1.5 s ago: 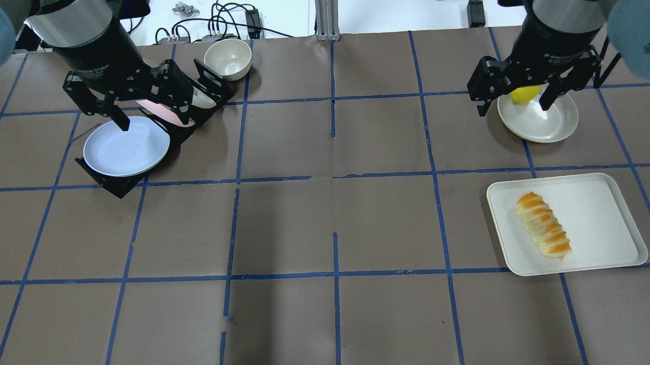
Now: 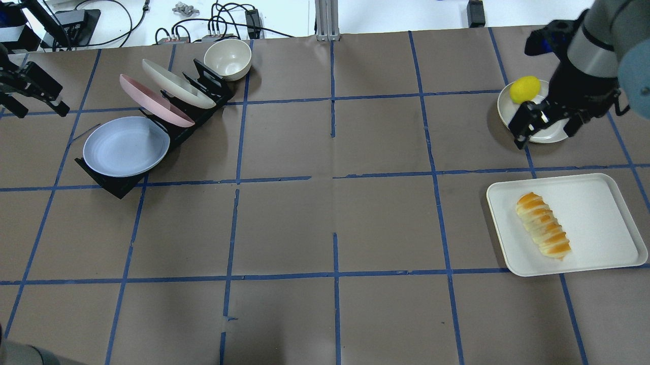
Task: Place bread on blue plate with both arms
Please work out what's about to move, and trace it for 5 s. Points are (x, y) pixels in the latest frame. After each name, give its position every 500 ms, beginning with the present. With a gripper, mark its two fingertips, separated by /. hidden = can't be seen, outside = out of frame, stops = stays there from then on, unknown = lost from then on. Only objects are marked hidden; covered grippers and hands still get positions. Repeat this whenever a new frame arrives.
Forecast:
blue plate: (126, 146) (126, 146) (126, 146) (127, 146) (120, 148) (110, 152) (135, 167) (199, 171) (273, 164) (313, 166) (333, 170)
golden bread: (543, 225) (543, 225) (543, 225) (543, 225) (545, 224) (557, 215) (586, 184) (575, 157) (532, 148) (502, 147) (464, 147)
robot's left gripper: (24, 113)/(59, 111) (57, 122)/(81, 118) (89, 138)/(108, 132) (100, 143)/(108, 141) (96, 141)/(98, 140) (82, 142)/(84, 142) (89, 156)/(92, 155) (160, 160)/(163, 159) (259, 147)/(262, 147) (296, 151)/(299, 151) (301, 160)/(306, 160)
robot's right gripper: (530, 156)/(574, 145) (534, 201)/(573, 191) (523, 212)/(559, 204) (519, 219)/(553, 214) (520, 225)/(546, 221) (543, 212)/(550, 210) (577, 185)/(583, 183) (561, 148)/(569, 147) (518, 143)/(525, 142) (490, 146)/(497, 145) (427, 138)/(434, 137)

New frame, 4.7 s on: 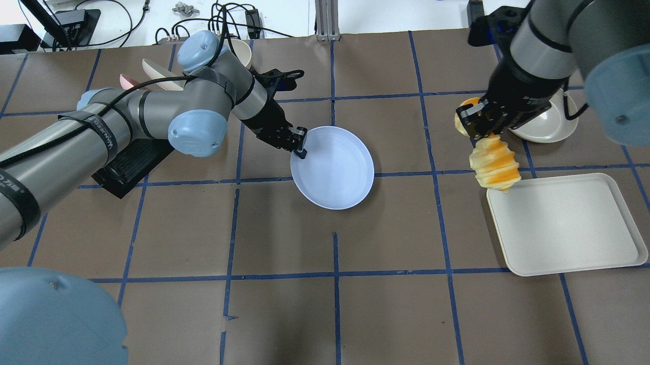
blue plate: (332, 167) (335, 172) (337, 177) (340, 181) stops
golden bread: (489, 146) (443, 148) (397, 150) (351, 152) (347, 161) (343, 170) (336, 178) stops
robot's left gripper: (302, 156)/(305, 157) (297, 157)/(308, 158) (243, 133)/(275, 133) (172, 121)/(213, 124) (129, 122)/(181, 124) (128, 122)/(179, 124) (137, 125)/(187, 125) (136, 125)/(186, 125) (133, 120)/(183, 120) stops
robot's right gripper: (461, 141)/(468, 139) (403, 137)/(409, 136) (377, 137)/(382, 136) (344, 144)/(348, 143) (339, 154)/(344, 153) (337, 164)/(344, 162) (322, 168)/(355, 160) (337, 153)/(373, 143) (378, 105)/(418, 93) (442, 102)/(493, 99) (464, 102)/(520, 101)

